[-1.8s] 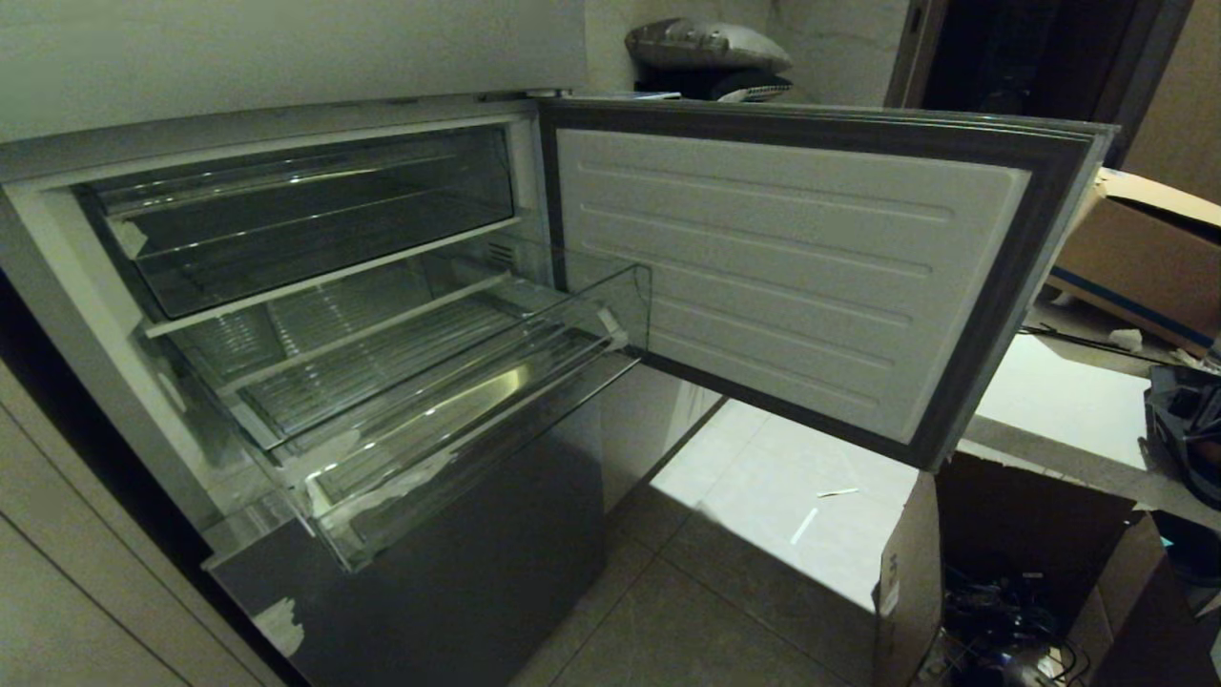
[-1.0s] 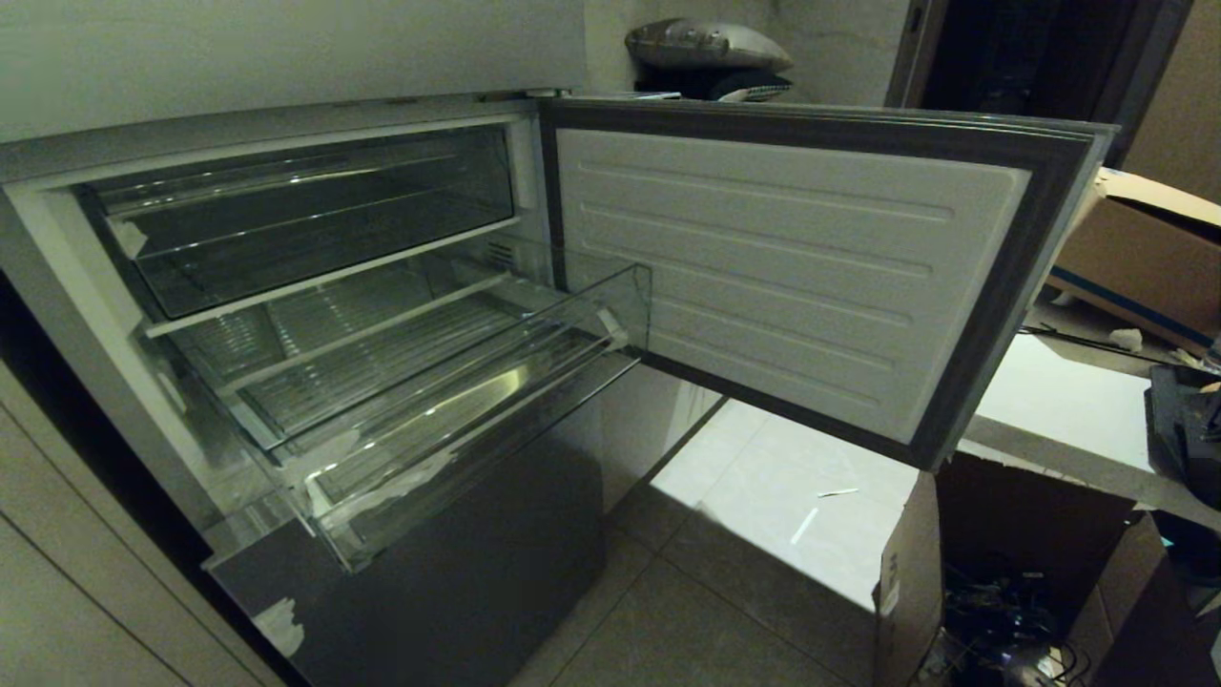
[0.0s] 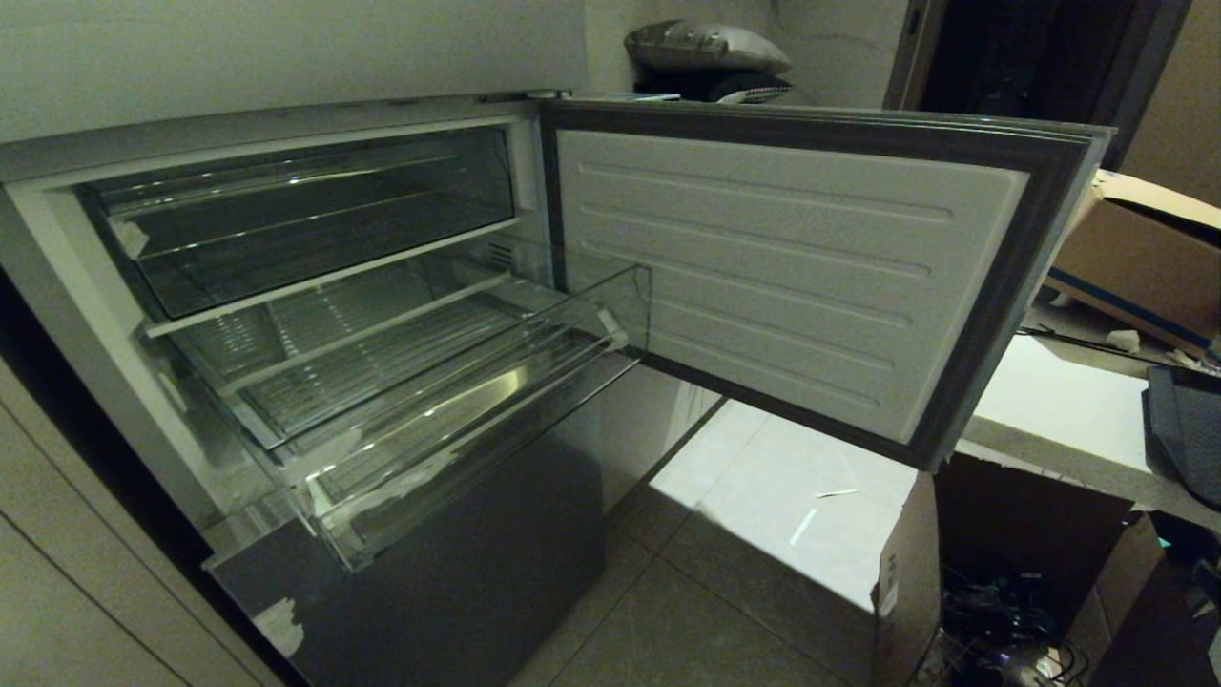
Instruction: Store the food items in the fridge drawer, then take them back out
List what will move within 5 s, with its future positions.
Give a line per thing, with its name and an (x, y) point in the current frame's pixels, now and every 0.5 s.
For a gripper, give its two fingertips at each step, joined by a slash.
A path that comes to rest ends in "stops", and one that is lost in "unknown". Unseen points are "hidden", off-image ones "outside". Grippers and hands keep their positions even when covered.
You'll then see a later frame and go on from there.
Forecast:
round brown bread roll: hidden hidden hidden hidden hidden hidden hidden hidden (1158, 313) (1073, 309) (992, 313)
clear plastic fridge drawer: (410, 372) (410, 372) (464, 367) (522, 362) (596, 358) (772, 369) (948, 380) stops
robot's right gripper: (1213, 573)/outside outside outside outside outside outside outside outside (1177, 359)/outside (989, 273)/(1046, 273) (925, 276)/(995, 278)

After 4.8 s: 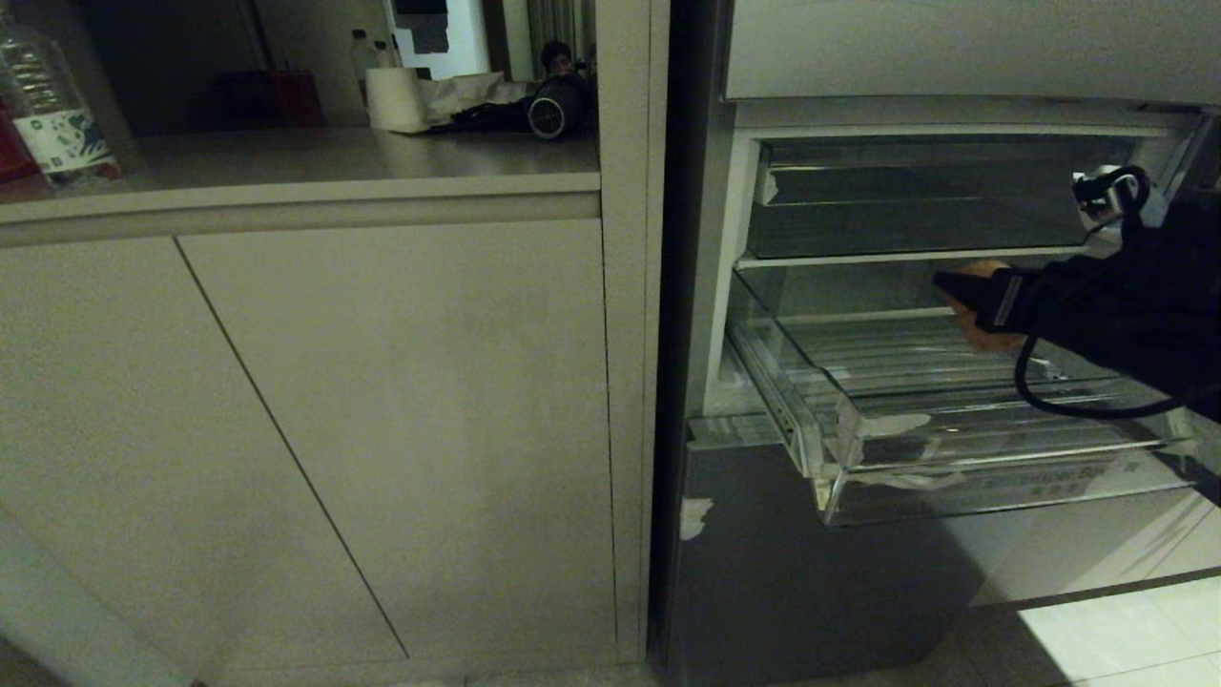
round brown bread roll: (988, 305) (998, 324) (1007, 343) (1013, 355) (1009, 354) (901, 334) (727, 312) (558, 315) (435, 325) stops
clear plastic fridge drawer: (954, 380) (954, 380) (954, 380) (954, 380) (950, 379) (843, 364) (661, 354) (469, 375) (324, 401) (313, 405) (313, 405)
robot's right gripper: (941, 275)/(1004, 276) (929, 280)/(997, 281) (1116, 322)/(1119, 322) outside outside outside outside outside outside outside outside

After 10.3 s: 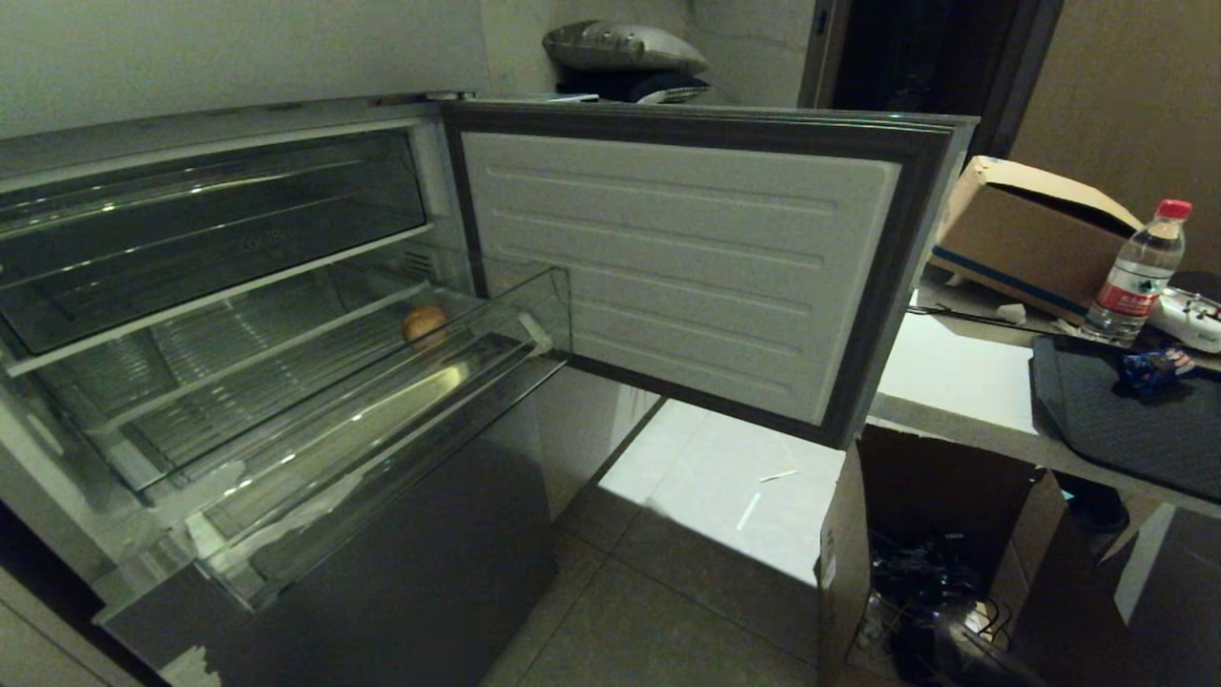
round brown bread roll: (425, 326) (425, 326) (425, 326) (427, 327) (474, 326) (642, 318) (821, 324) (994, 351) (1051, 365) stops
clear plastic fridge drawer: (313, 405) (313, 405) (313, 405) (314, 405) (368, 397) (563, 368) (759, 359) (935, 377) (990, 387) stops
robot's right gripper: outside outside outside outside outside outside outside outside outside outside (1056, 259)/(1124, 272)

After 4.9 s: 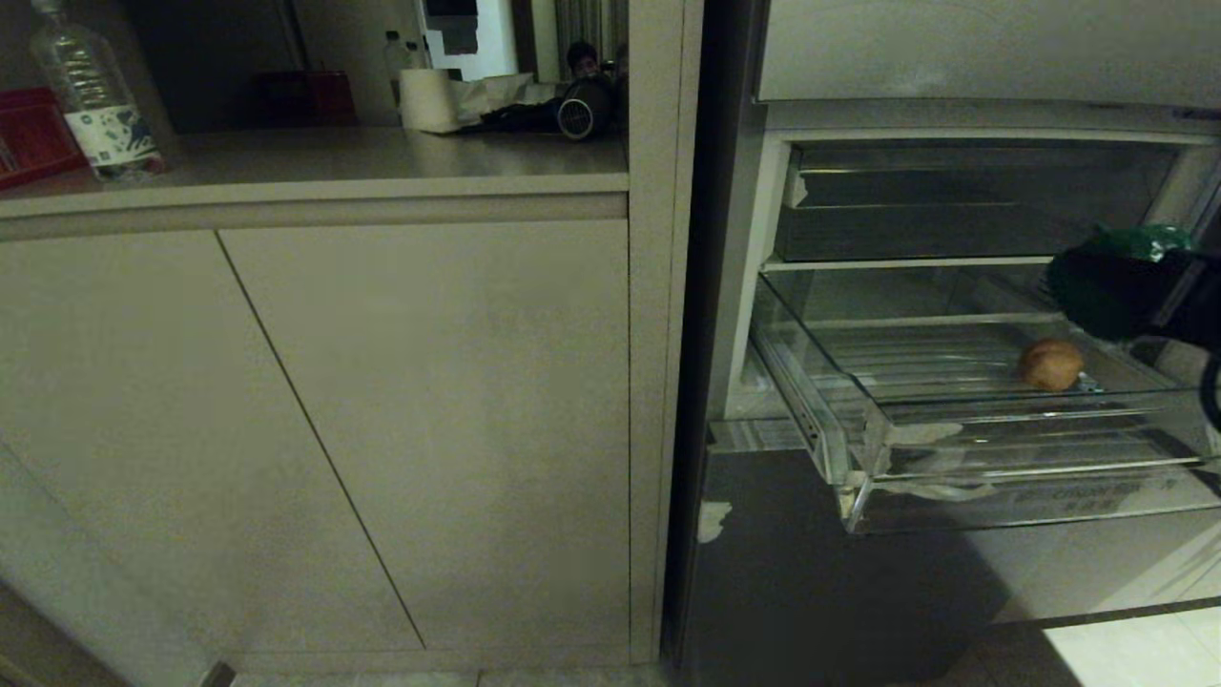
round brown bread roll: (1051, 365) (1051, 365) (1051, 365) (1051, 365) (1047, 362) (1033, 351) (999, 326) (958, 301) (933, 288) stops
green food packet: (1116, 281) (1002, 365) (938, 405) (946, 411) (945, 408) (933, 394) (901, 365) (862, 331) (841, 309) stops
clear plastic fridge drawer: (990, 387) (990, 387) (990, 387) (990, 387) (987, 384) (978, 372) (956, 349) (931, 324) (916, 309) stops
robot's right gripper: (1075, 257)/(1146, 270) (984, 272)/(1058, 285) (1003, 274)/(1069, 286) (1162, 387)/(1165, 387) (1141, 464)/(1144, 465) (1075, 432)/(1078, 432) (985, 369)/(987, 370) (899, 330)/(901, 330) (894, 335)/(896, 335) (1056, 376)/(1058, 376) outside

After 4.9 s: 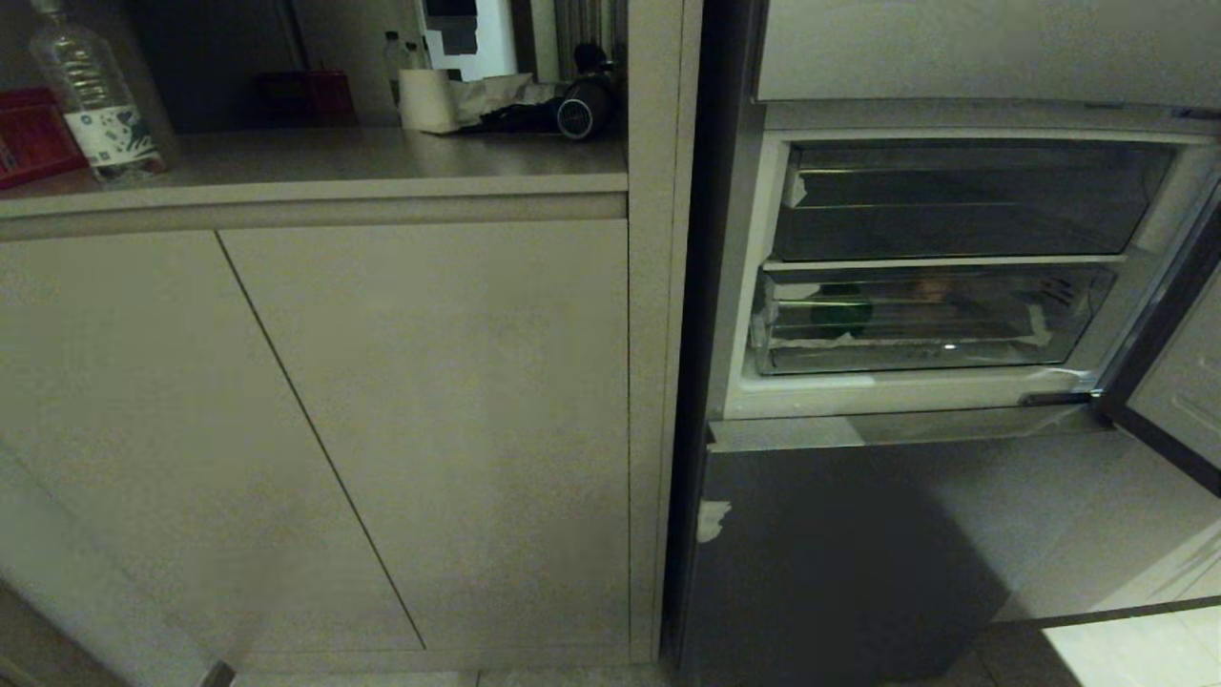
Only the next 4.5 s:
round brown bread roll: (933, 288) (865, 282) (796, 275) (724, 269) (605, 269) (543, 269) stops
green food packet: (841, 309) (779, 305) (716, 301) (650, 298) (526, 305) (461, 309) stops
clear plastic fridge drawer: (916, 309) (844, 303) (773, 297) (697, 292) (562, 300) (491, 303) stops

